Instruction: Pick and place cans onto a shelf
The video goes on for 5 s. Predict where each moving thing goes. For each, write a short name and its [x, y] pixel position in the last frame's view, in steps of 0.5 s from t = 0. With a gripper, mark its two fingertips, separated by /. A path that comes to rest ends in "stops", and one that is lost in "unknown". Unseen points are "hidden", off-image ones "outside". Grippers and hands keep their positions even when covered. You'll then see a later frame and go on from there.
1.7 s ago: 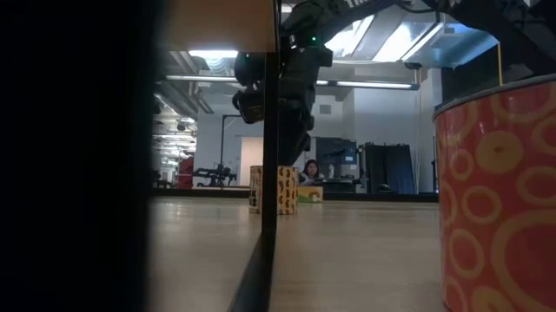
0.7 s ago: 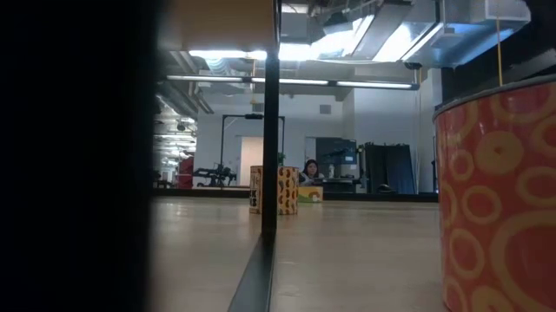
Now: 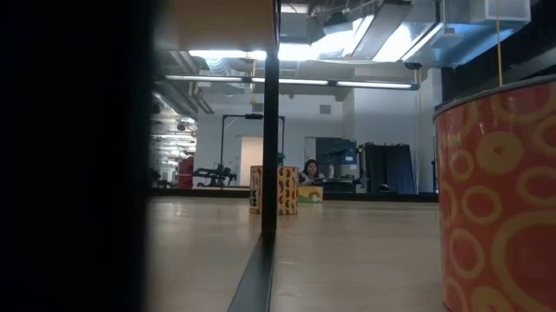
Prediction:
yellow patterned can: [274, 190] [274, 190] [274, 190] [274, 190] [274, 190] [270, 190] [275, 191] [255, 118] [198, 59] hidden hidden
robot's left gripper: [224, 30]/[222, 27] [250, 124]/[246, 125] [268, 144]/[262, 146] [272, 158]/[266, 160] [270, 161]/[264, 163] [268, 175]/[263, 176] [265, 178]/[264, 179] [256, 104]/[255, 104] [205, 39]/[205, 39] outside outside

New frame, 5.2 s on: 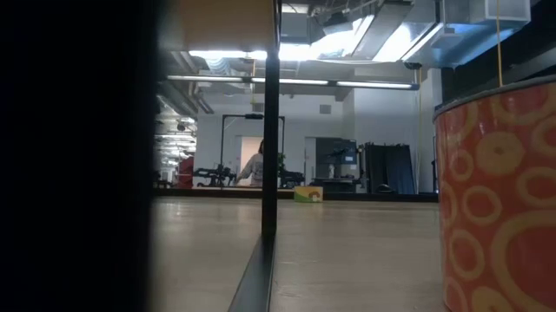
robot's right gripper: outside outside outside outside outside outside outside outside outside [458, 17]/[451, 26] [459, 59]/[450, 70]

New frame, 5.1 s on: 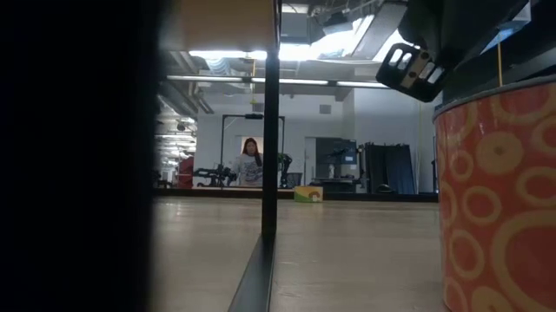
red can with orange circles: [507, 199] [507, 199] [507, 199] [507, 199] [506, 193] [501, 177] [469, 154] [420, 112] [386, 52] [327, 10] hidden
robot's right gripper: [457, 53]/[450, 62] [455, 48]/[441, 69] [486, 55]/[458, 86] [466, 104]/[440, 132] [481, 139]/[453, 161] [429, 168]/[426, 170] [417, 159]/[416, 159] [376, 105]/[375, 106] [369, 59]/[368, 60] [316, 1]/[316, 1] outside

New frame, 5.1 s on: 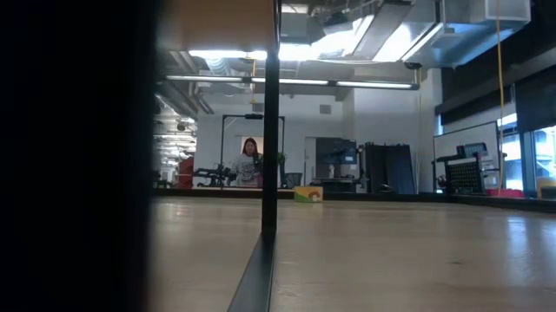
red can with orange circles: hidden hidden [222, 67] [220, 116] [214, 159] [214, 174] [214, 184] stops
robot's left gripper: outside outside outside outside outside outside outside outside outside outside [184, 4]/[183, 3]
robot's right gripper: outside outside [226, 49]/[226, 49] [223, 110]/[223, 110] [214, 143]/[214, 143] [215, 160]/[216, 160] [218, 161]/[219, 162] [200, 97]/[202, 101] outside outside outside

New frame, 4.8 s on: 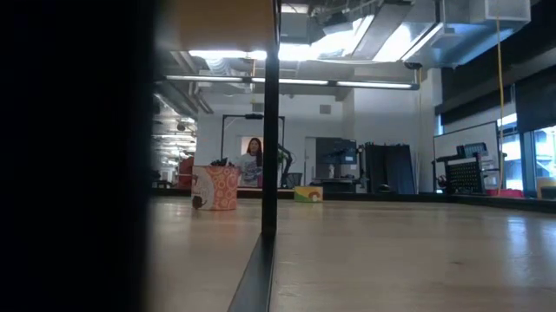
red can with orange circles: [215, 188] [215, 188] [215, 188] [215, 188] [216, 188] [218, 189] [220, 189] [221, 189] [222, 189] [225, 189] [227, 189]
robot's left gripper: outside [196, 37]/[194, 36] [209, 87]/[206, 85] [208, 150]/[204, 150] [200, 166]/[196, 166] [205, 166]/[202, 166] [206, 163]/[200, 163] [218, 162]/[213, 162] [222, 164]/[218, 164] [222, 173]/[217, 174] [225, 173]/[224, 173]

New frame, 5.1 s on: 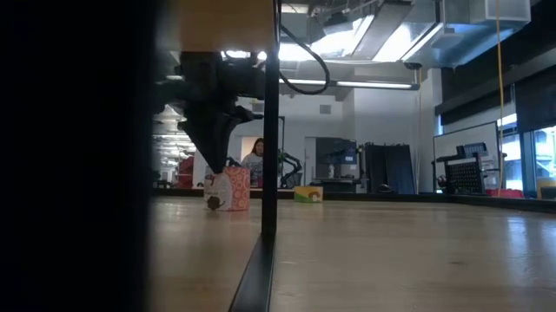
robot's left gripper: [226, 173]/[226, 173] [227, 106]/[227, 106] outside outside outside outside outside outside outside outside outside

